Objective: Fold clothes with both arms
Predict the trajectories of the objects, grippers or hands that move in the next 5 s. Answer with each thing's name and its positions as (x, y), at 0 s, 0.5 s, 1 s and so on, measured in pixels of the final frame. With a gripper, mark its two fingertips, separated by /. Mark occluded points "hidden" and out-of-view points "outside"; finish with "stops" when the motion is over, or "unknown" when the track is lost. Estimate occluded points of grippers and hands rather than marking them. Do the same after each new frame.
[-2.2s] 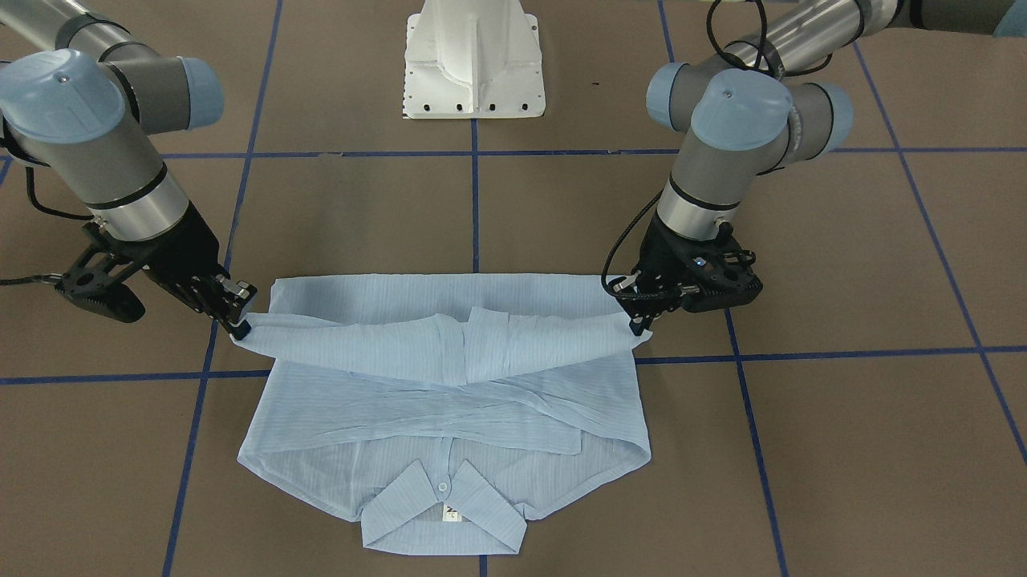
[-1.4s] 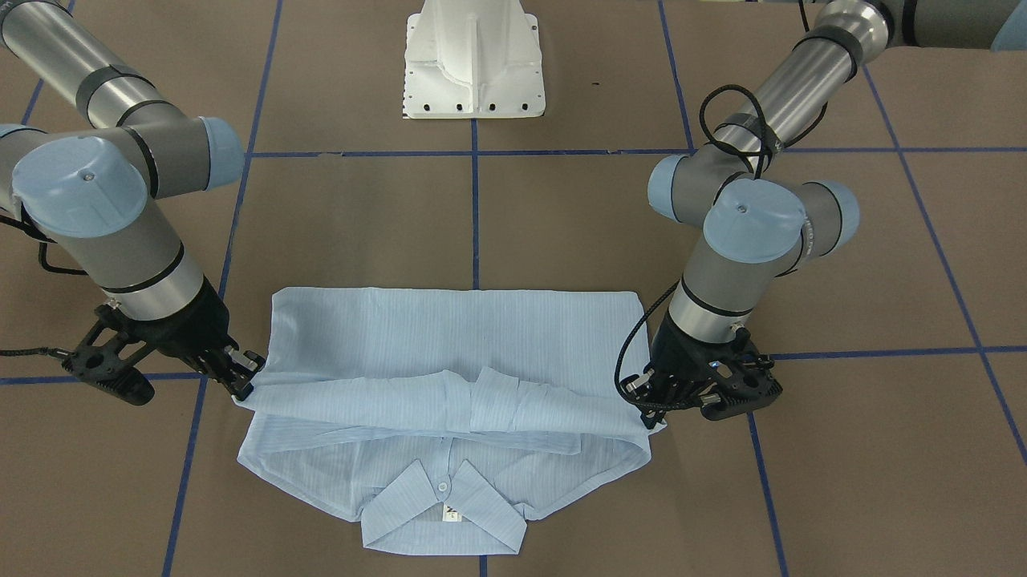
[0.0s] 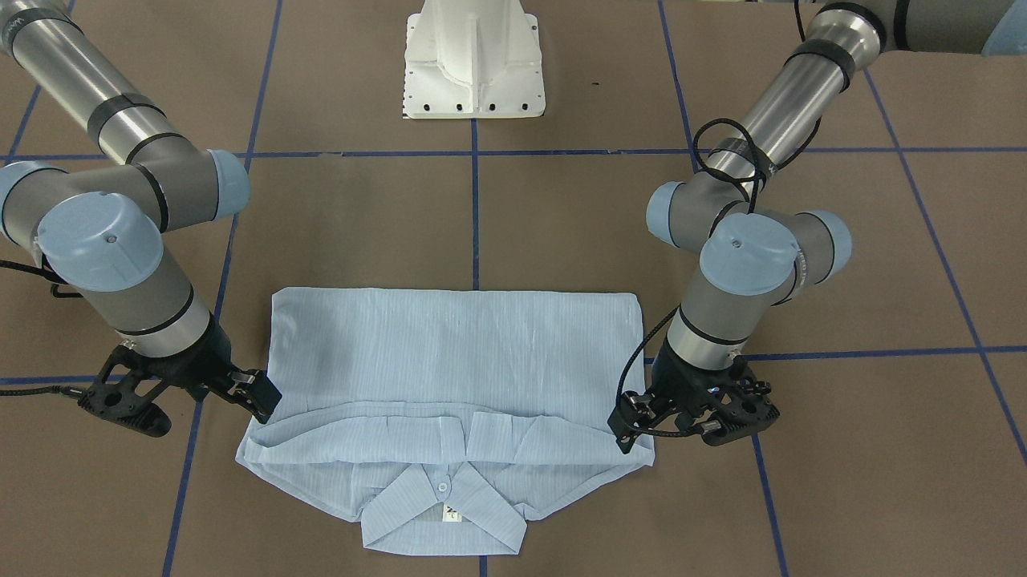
light blue collared shirt: (449, 406) (449, 406) (449, 406) (449, 406) (449, 406) (428, 367) (392, 305) (379, 268) (374, 242) (372, 229) (372, 229)
robot's left gripper: (677, 433)/(623, 450) (677, 427)/(623, 443) (677, 424)/(624, 440) (682, 417)/(628, 432) (682, 416)/(628, 430) (684, 410)/(631, 424) (693, 392)/(640, 403) (691, 380)/(638, 390) (655, 351)/(602, 357) (578, 256)/(526, 264) (552, 240)/(506, 250)
robot's right gripper: (267, 417)/(208, 397) (304, 340)/(248, 330) (310, 314)/(255, 306) (302, 312)/(263, 307) (285, 306)/(283, 306) (276, 253)/(276, 253) (289, 156)/(289, 156) (317, 55)/(317, 55) (347, 53)/(321, 62) (354, 81)/(303, 98) (351, 91)/(298, 107)

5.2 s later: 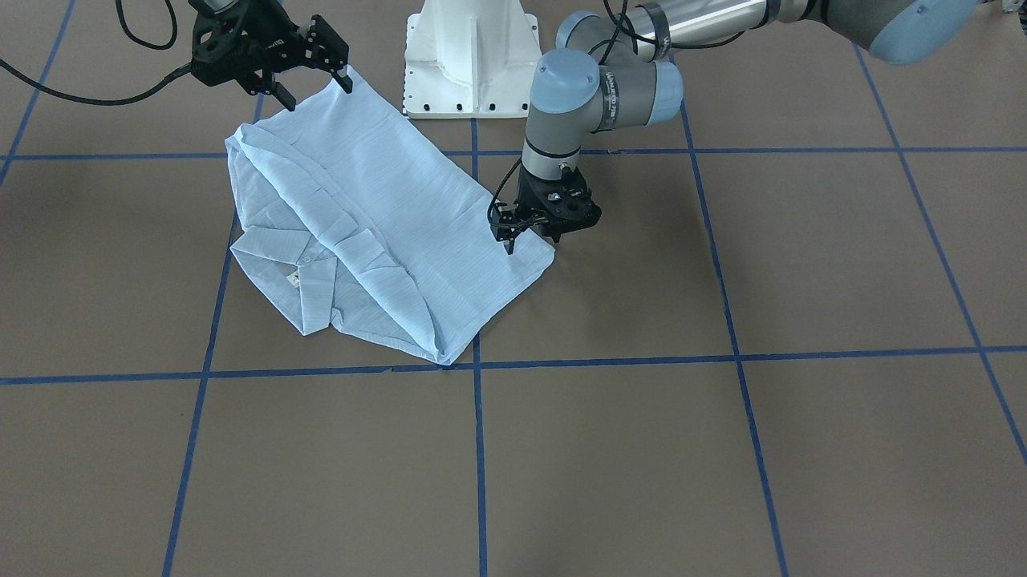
light blue collared shirt: (372, 229) (372, 229) (392, 246) (415, 273) (443, 323) (449, 338) stops
robot's left gripper: (552, 243)/(508, 252) (539, 251)/(522, 255) (536, 273)/(536, 273) (551, 366)/(550, 366) (549, 455)/(548, 455) (562, 471)/(554, 472) (630, 462)/(572, 471) (678, 390)/(622, 396) (696, 315)/(644, 313) (706, 298)/(655, 296) (702, 294)/(652, 292)
robot's right gripper: (350, 92)/(297, 108) (348, 93)/(296, 109) (347, 93)/(294, 110) (344, 94)/(292, 111) (339, 103)/(285, 119) (335, 117)/(281, 131) (351, 136)/(298, 148) (390, 167)/(337, 178) (421, 196)/(367, 206) (442, 189)/(389, 197) (443, 186)/(392, 193)

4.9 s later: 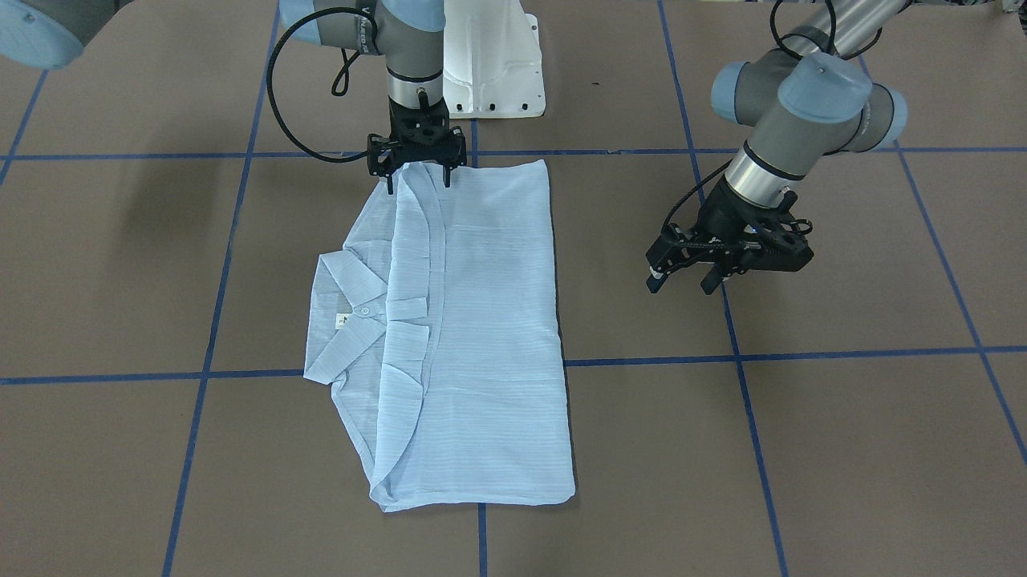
robot's left gripper: (702, 294)/(652, 292) (698, 294)/(648, 292) (693, 294)/(643, 291) (683, 292)/(633, 288) (661, 284)/(610, 280) (656, 283)/(605, 279) (654, 290)/(605, 286) (650, 294)/(600, 290) (622, 270)/(573, 265) (567, 208)/(521, 207) (552, 176)/(507, 179)
robot's right gripper: (444, 186)/(392, 192) (437, 187)/(388, 194) (433, 190)/(385, 198) (411, 201)/(361, 209) (361, 198)/(308, 204) (330, 196)/(272, 201) (379, 232)/(321, 241) (401, 251)/(344, 263) (398, 228)/(340, 240) (387, 202)/(328, 211) (386, 195)/(328, 204)

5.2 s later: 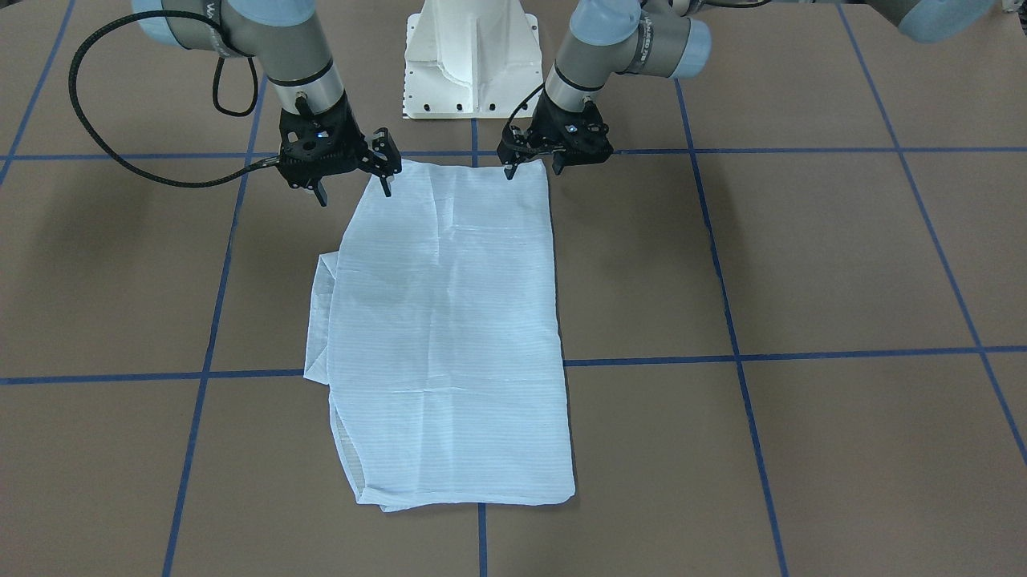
robot's left gripper: (553, 175)/(509, 179) (553, 178)/(515, 183) (547, 179)/(517, 183) (547, 179)/(520, 183) (549, 179)/(523, 183) (546, 177)/(521, 181) (530, 179)/(528, 179) (523, 178)/(522, 178) stops
robot's right gripper: (387, 194)/(329, 204) (388, 194)/(329, 204) (388, 194)/(330, 203) (389, 192)/(331, 201) (389, 191)/(331, 201) (389, 192)/(331, 201) (390, 191)/(332, 201) (394, 188)/(337, 193) (411, 179)/(362, 168) (410, 184)/(369, 163) (408, 188)/(369, 165)

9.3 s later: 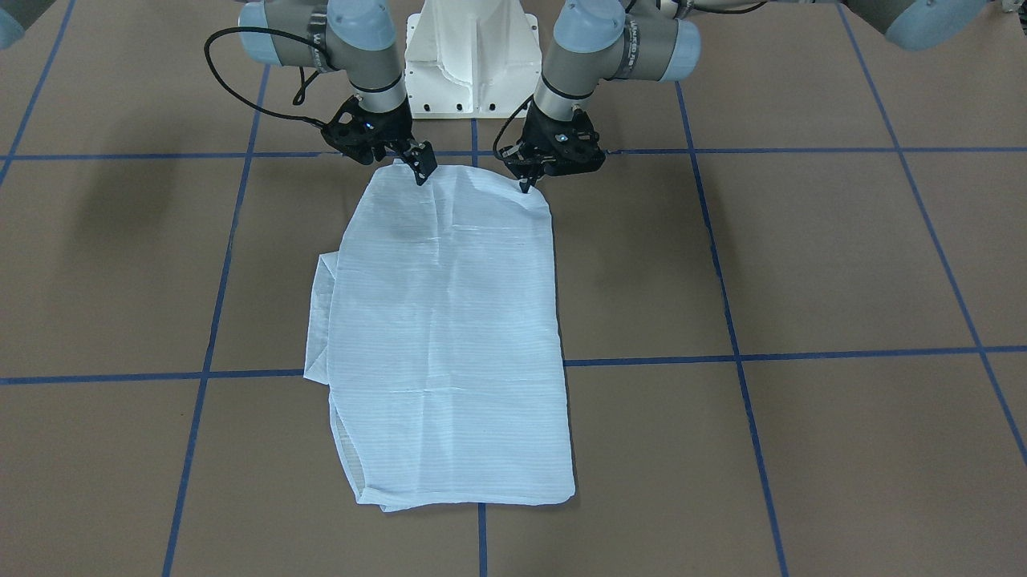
light blue collared shirt: (446, 340) (446, 340) (446, 340) (446, 340) (446, 337) (453, 273) (456, 261) (457, 265) (459, 270) (460, 280) (462, 284)
robot's left gripper: (524, 192)/(524, 192) (524, 191)/(523, 191) (524, 191)/(523, 191) (521, 188)/(521, 188) (515, 150)/(514, 150) (516, 92)/(515, 92) (529, 44)/(528, 44) (537, 109)/(536, 109) (564, 210)/(563, 210) (566, 276)/(565, 276) (556, 300)/(556, 300)
robot's right gripper: (420, 181)/(383, 160) (418, 180)/(389, 163) (408, 176)/(396, 168) (402, 171)/(402, 171) (409, 157)/(408, 157) (419, 96)/(419, 95) (421, 51)/(420, 51) (409, 113)/(409, 113) (407, 193)/(406, 193) (409, 264)/(409, 264) (405, 292)/(404, 291)

